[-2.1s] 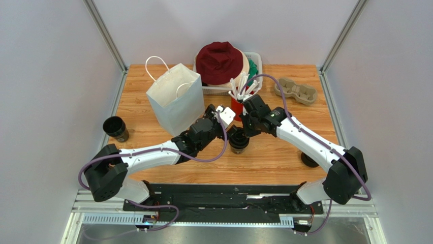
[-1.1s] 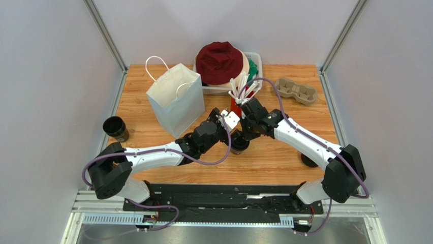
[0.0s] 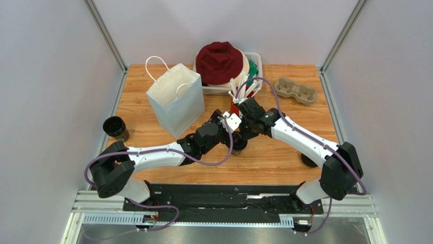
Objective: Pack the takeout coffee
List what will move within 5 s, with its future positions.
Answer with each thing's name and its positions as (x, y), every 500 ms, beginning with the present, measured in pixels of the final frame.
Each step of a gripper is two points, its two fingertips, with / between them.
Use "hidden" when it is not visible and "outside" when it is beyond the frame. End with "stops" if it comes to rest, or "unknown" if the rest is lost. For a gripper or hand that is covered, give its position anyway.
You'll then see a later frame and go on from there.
robot's left gripper: (224, 117)/(238, 131) (224, 117)/(238, 131) (224, 117)/(237, 132) (222, 116)/(235, 131) (211, 105)/(225, 119) (215, 111)/(228, 126) (217, 118)/(228, 134) (218, 121)/(229, 137) (219, 125)/(229, 141) stops
robot's right gripper: (242, 137)/(245, 136) (241, 135)/(245, 134) (243, 132)/(246, 131) (247, 131)/(254, 128) (243, 138)/(252, 135) (240, 139)/(250, 137) (239, 138)/(248, 136) (239, 137)/(246, 136) stops

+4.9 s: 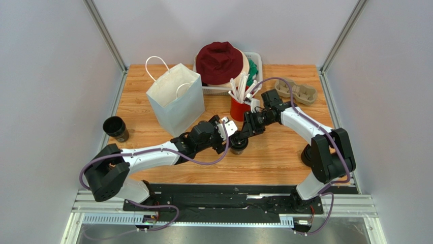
robot's left gripper: (221, 126)/(230, 142) (221, 125)/(230, 141) (221, 124)/(230, 141) (222, 116)/(232, 131) (222, 116)/(232, 132) (223, 120)/(233, 136) (228, 122)/(237, 137) (229, 131)/(236, 143) (232, 130)/(240, 138) stops
robot's right gripper: (239, 138)/(243, 138) (238, 137)/(244, 136) (238, 137)/(245, 136) (239, 137)/(246, 135) (239, 133)/(247, 131) (243, 131)/(251, 129) (250, 126)/(257, 125) (258, 126)/(265, 125) stops

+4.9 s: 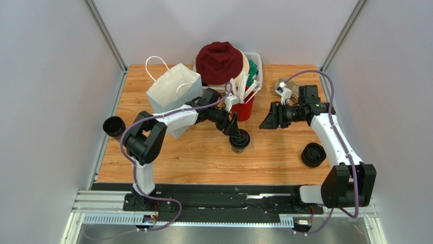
robot's right gripper: (260, 127)/(266, 126) (258, 129)/(263, 129) (253, 136)/(257, 137) (249, 138)/(251, 139) (248, 137)/(249, 138) (248, 137)/(250, 138) (247, 130)/(249, 131) (246, 129)/(248, 129) (246, 129)/(248, 130) (245, 129)/(248, 129) (247, 129)/(253, 129)

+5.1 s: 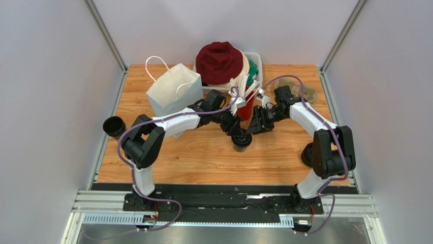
dark coffee cup with black lid: (242, 140) (241, 140) (241, 140) (239, 140) (238, 141) (237, 141) (237, 141) (235, 141) stops
robot's left gripper: (238, 130)/(242, 136) (238, 130)/(242, 136) (236, 128)/(241, 135) (235, 129)/(241, 136) (233, 131)/(240, 137) (233, 131)/(239, 136) (234, 130)/(240, 136) (232, 129)/(239, 137) (230, 122)/(237, 129) (218, 126)/(225, 132) (220, 129)/(225, 134)
robot's right gripper: (247, 132)/(252, 133) (244, 136)/(249, 137) (243, 136)/(247, 137) (242, 135)/(246, 136) (240, 135)/(244, 135) (239, 134)/(244, 134) stops

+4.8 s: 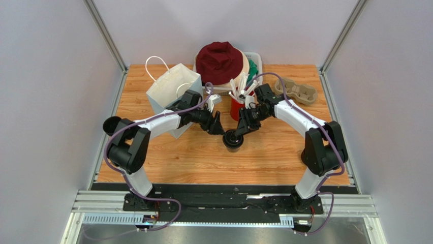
robot's left gripper: (219, 129)/(225, 134) (221, 130)/(225, 134) (221, 131)/(225, 135) (220, 131)/(225, 135) (225, 138)/(230, 143) (224, 142)/(229, 147) (223, 142)/(230, 146) (224, 140)/(230, 142) (227, 141)/(232, 143) stops

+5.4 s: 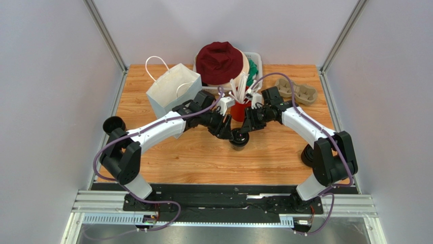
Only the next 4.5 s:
dark coffee cup with black lid: (239, 139) (240, 139) (241, 139) (241, 139) (241, 139) (242, 138) (244, 138) (247, 137) stops
robot's left gripper: (228, 135)/(233, 139) (228, 131)/(233, 136) (226, 138)/(231, 142) (226, 134)/(230, 137) (228, 134)/(232, 136) (230, 134)/(234, 136) (232, 135)/(235, 137) (235, 135)/(238, 137) (233, 128)/(237, 132) (232, 112)/(238, 119)
robot's right gripper: (241, 132)/(245, 131) (243, 132)/(247, 131) (244, 132)/(248, 131) (244, 131)/(248, 131) (244, 131)/(248, 130) (244, 131)/(248, 130) (246, 131)/(250, 130) (248, 130)/(252, 129) (248, 130)/(253, 129) (251, 132)/(256, 130)

